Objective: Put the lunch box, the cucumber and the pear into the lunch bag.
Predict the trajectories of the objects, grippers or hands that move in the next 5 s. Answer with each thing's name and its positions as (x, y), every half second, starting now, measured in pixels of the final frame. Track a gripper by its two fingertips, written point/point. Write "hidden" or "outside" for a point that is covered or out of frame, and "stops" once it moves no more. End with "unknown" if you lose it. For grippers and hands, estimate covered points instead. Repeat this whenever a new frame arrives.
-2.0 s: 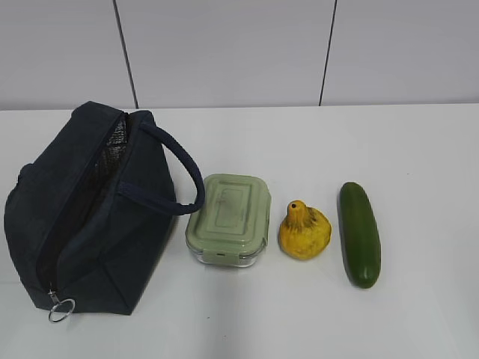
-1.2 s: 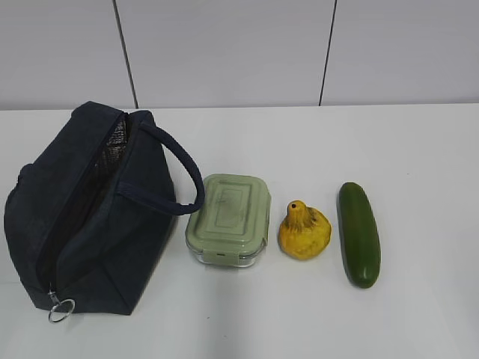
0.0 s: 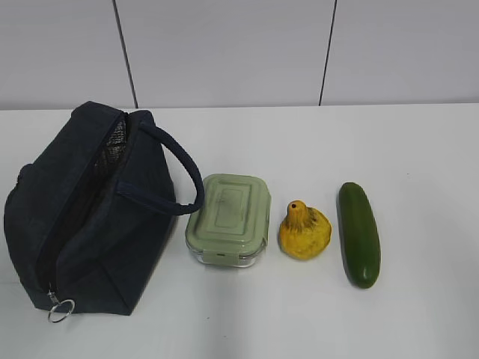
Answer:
green cucumber: (359, 235) (359, 235) (359, 235) (359, 235) (359, 235) (359, 235) (359, 235) (360, 232) (333, 192) (216, 83) (139, 90)
robot's left gripper: outside outside/(16, 204) (13, 192)/(43, 202) (28, 199)/(41, 202) (37, 204)/(38, 204) (38, 203)/(38, 203) (38, 202)/(38, 202) stops
robot's right gripper: outside outside (433, 243)/(464, 239) (410, 185)/(439, 185) (387, 208)/(414, 208) (351, 188)/(382, 184) (342, 206)/(373, 203) (340, 233)/(374, 230) (335, 192)/(362, 188) (144, 58)/(176, 61) (37, 60)/(73, 58)

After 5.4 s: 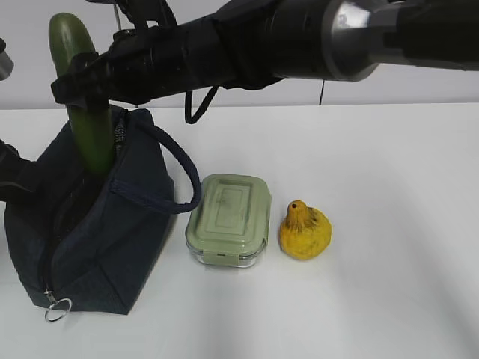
robot's right gripper: (48, 101)/(84, 92) (80, 57)/(126, 45) (271, 167)/(305, 154) (266, 218)/(298, 201) (287, 223)/(301, 214) (291, 220)/(299, 214) (276, 201)/(309, 182) (297, 246)/(325, 227) (295, 247)/(323, 227) (284, 225)/(315, 204) (280, 220)/(311, 199)

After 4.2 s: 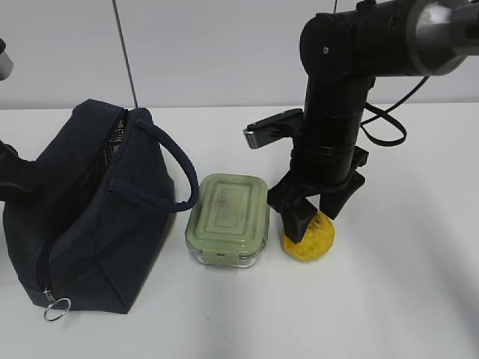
yellow pear: (308, 234) (308, 234) (308, 234) (306, 222) (261, 170) (214, 147) hidden hidden hidden hidden hidden
robot's right gripper: (292, 244)/(322, 222) (283, 222)/(314, 200) (282, 229)/(311, 209) (299, 220)/(307, 213) (278, 156)/(286, 151) (114, 105)/(125, 101) (95, 164)/(104, 157) (97, 162)/(135, 135) (232, 131)/(266, 131) (248, 194)/(275, 209) (241, 210)/(265, 227)

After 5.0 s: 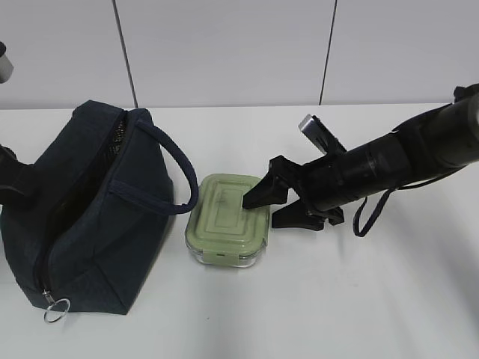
dark blue lunch bag: (91, 212) (91, 212) (91, 212) (91, 212) (93, 211) (96, 209) (99, 209) (103, 209) (102, 209) (99, 209) (97, 208)
green-lidded lunch box: (228, 220) (234, 178) (241, 135) (170, 92) (120, 89) (96, 94) (116, 139) (141, 177) (130, 192) (109, 197) (103, 200)
robot's left gripper: (36, 202)/(36, 202) (35, 203)/(35, 203) (34, 203)/(34, 203) (36, 201)/(36, 201) (41, 198)/(41, 198) (48, 193)/(48, 193) stops
robot's right gripper: (242, 209)/(267, 226) (238, 218)/(254, 231) (255, 158)/(272, 168) (201, 69)/(221, 86) (124, 73)/(150, 94) (109, 88)/(134, 107) (111, 120)/(137, 133) (156, 176)/(182, 180) (120, 181)/(149, 183) (82, 127)/(128, 128) (129, 149)/(171, 145)

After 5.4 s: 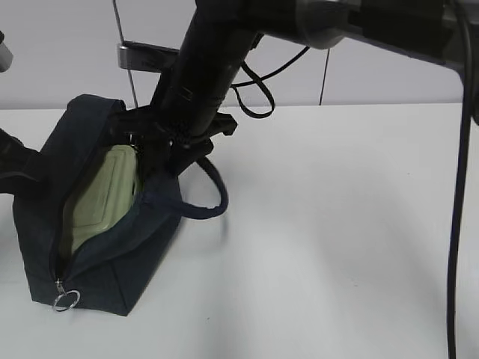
dark blue lunch bag: (99, 208) (128, 190) (189, 188) (207, 193) (216, 195) stops
green-lidded lunch box: (103, 200) (132, 196) (186, 196) (205, 202) (213, 204) stops
robot's left gripper: (48, 192)/(48, 192) (79, 172)/(79, 172) (132, 161)/(132, 161) (149, 163)/(157, 165) (129, 105)/(154, 115) (78, 147)/(104, 164) (56, 163)/(83, 181) (56, 159)/(82, 176) stops
robot's right gripper: (140, 184)/(160, 181) (174, 154)/(175, 154) (254, 157)/(255, 157) (246, 150)/(264, 146) (230, 108)/(273, 96) (180, 268)/(228, 223) (171, 322)/(213, 282) (163, 333)/(203, 298) (146, 321)/(183, 290) (157, 316)/(179, 298) (174, 301)/(185, 293)

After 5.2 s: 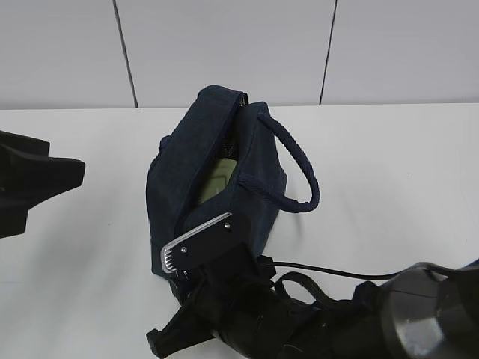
dark blue lunch bag: (216, 195) (216, 195) (217, 195) (216, 195) (215, 195) (213, 195) (214, 199) (219, 200) (223, 199) (224, 204) (224, 209)
robot's left gripper: (58, 159)/(83, 175) (58, 159)/(83, 175) (58, 159)/(83, 175) (58, 159)/(83, 175) (76, 189)/(100, 207) (122, 221)/(140, 243) (168, 219)/(178, 232) (181, 229)/(182, 230) (186, 222)/(187, 223) (177, 244)/(178, 244) (177, 248)/(177, 248)
robot's right gripper: (174, 298)/(185, 290) (185, 291)/(185, 291) (185, 304)/(185, 304) (184, 288)/(184, 288) (160, 225)/(161, 225) (160, 186)/(161, 186) (162, 184)/(162, 184) (168, 124)/(169, 124) (202, 76)/(202, 76) (227, 76)/(227, 76) (252, 87)/(253, 87)

